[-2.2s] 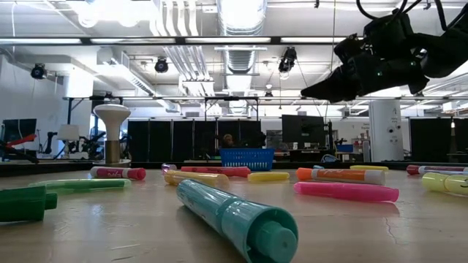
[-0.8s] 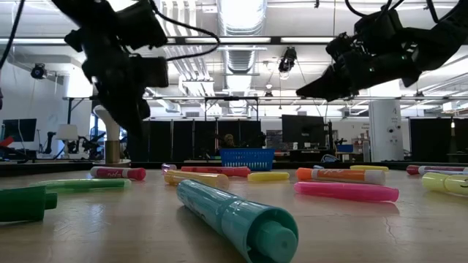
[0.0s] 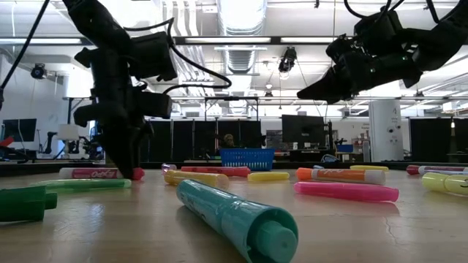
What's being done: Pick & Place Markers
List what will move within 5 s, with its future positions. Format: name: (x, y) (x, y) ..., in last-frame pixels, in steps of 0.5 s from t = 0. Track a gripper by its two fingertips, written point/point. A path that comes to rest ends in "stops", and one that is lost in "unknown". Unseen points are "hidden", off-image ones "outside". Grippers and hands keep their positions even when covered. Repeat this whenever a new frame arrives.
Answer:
magenta Crayola marker: (102, 174) (174, 140) (203, 107) (233, 75) (299, 68) (365, 62) (404, 58) hidden hidden hidden hidden
robot's left gripper: (129, 177)/(125, 177) (204, 122)/(205, 120) (241, 57)/(241, 54) (242, 53)/(242, 50) (240, 53)/(241, 48) (216, 52)/(216, 47) (200, 67)/(199, 63) (199, 68)/(199, 64) (199, 70)/(199, 66) (199, 72)/(199, 69) (198, 73)/(198, 71)
robot's right gripper: (296, 96)/(296, 96) (296, 94)/(296, 94) (272, 74)/(270, 83) (230, 59)/(230, 71) (229, 63)/(229, 66) (291, 78)/(292, 83) outside outside outside outside outside

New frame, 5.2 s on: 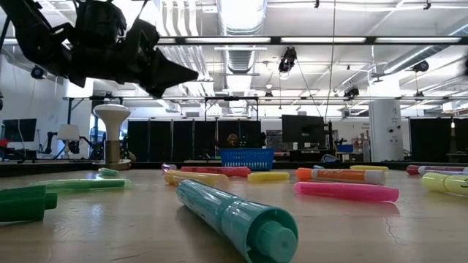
red marker: (216, 172) (216, 172) (216, 172) (216, 172) (216, 172) (215, 172) (219, 156) (221, 115) (221, 68) (231, 77) (244, 101)
robot's left gripper: (196, 76)/(196, 76) (189, 87)/(189, 87) (184, 98)/(184, 98) (181, 120)/(181, 119) (195, 149)/(196, 148) (193, 174)/(194, 175) (190, 169)/(191, 170) (221, 91)/(222, 87) (217, 70)/(216, 66) (216, 72)/(215, 67) (204, 97)/(204, 91)
robot's right gripper: outside/(467, 77) (311, 101)/(311, 101) (300, 126)/(300, 126) (298, 129)/(299, 130) (295, 125)/(296, 127) (294, 124)/(295, 126) (288, 113)/(288, 114) (258, 53)/(258, 60) (226, 36)/(231, 49) (215, 39)/(218, 43) (238, 60)/(240, 61)

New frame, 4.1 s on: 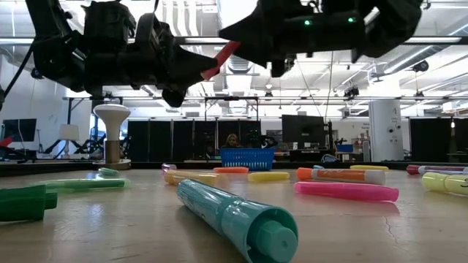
red marker: (222, 58) (234, 82) (246, 106) (259, 129) (253, 144) hidden hidden hidden hidden hidden hidden
robot's left gripper: (217, 70)/(216, 66) (216, 75)/(215, 69) (200, 100)/(200, 94) (194, 106)/(193, 101) (194, 106)/(194, 101) (194, 106)/(194, 101) (192, 112)/(192, 108) (182, 136)/(182, 133) (115, 127)/(114, 126) (89, 148)/(84, 146) (111, 142)/(99, 141)
robot's right gripper: (219, 35)/(225, 48) (216, 39)/(218, 42) (242, 67)/(244, 68) (246, 126)/(247, 125) (244, 154)/(244, 153) (242, 151)/(244, 148) (237, 131)/(237, 131) (262, 84)/(262, 84) (290, 63)/(290, 63) (288, 60)/(288, 60) (287, 57)/(287, 57)

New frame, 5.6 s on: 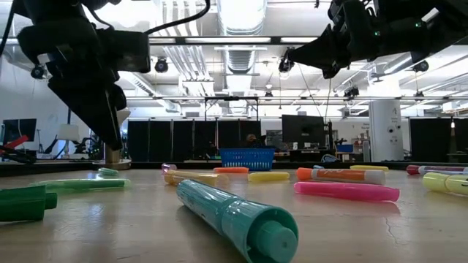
light green highlighter: (80, 185) (80, 185) (78, 185) (64, 166) (46, 139) hidden hidden hidden hidden hidden hidden
robot's left gripper: (115, 144)/(111, 139) (120, 164)/(118, 161) (108, 184)/(106, 184) (97, 171)/(95, 171) outside outside outside outside outside outside (115, 112)/(115, 112)

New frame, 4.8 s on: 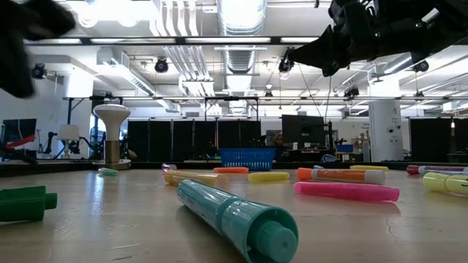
orange Crayola marker: (341, 175) (341, 175) (341, 175) (341, 175) (341, 175) (353, 172) (358, 175) (358, 175) (375, 162) (415, 129) (456, 96)
robot's left gripper: (34, 89)/(34, 89) (164, 118)/(164, 118) (179, 123)/(179, 123) (178, 128)/(178, 128) (178, 128)/(178, 128) (174, 133)/(174, 133) (173, 135)/(173, 135) (171, 138)/(171, 138) stops
robot's right gripper: (287, 57)/(287, 57) (287, 58)/(287, 59) (294, 86)/(296, 92) (331, 148)/(339, 151) (311, 173)/(318, 171) (326, 169)/(327, 169) (372, 100)/(373, 100) (339, 134)/(341, 135) (321, 178)/(325, 177) (326, 172)/(327, 173) (442, 100)/(443, 104)

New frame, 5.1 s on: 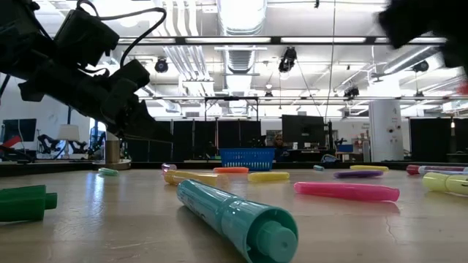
robot's left gripper: (171, 139)/(171, 139) (170, 140)/(170, 140) (169, 141)/(169, 141) (173, 137)/(173, 137) (182, 137)/(182, 137) (162, 153)/(165, 153) (117, 160)/(123, 161) (163, 158)/(171, 156) (161, 170)/(168, 169) (142, 170)/(148, 170) (137, 175)/(139, 176)
robot's right gripper: outside outside outside outside (347, 93)/(347, 93) (289, 103)/(289, 103) (283, 119)/(283, 119) (282, 125)/(282, 125) stops

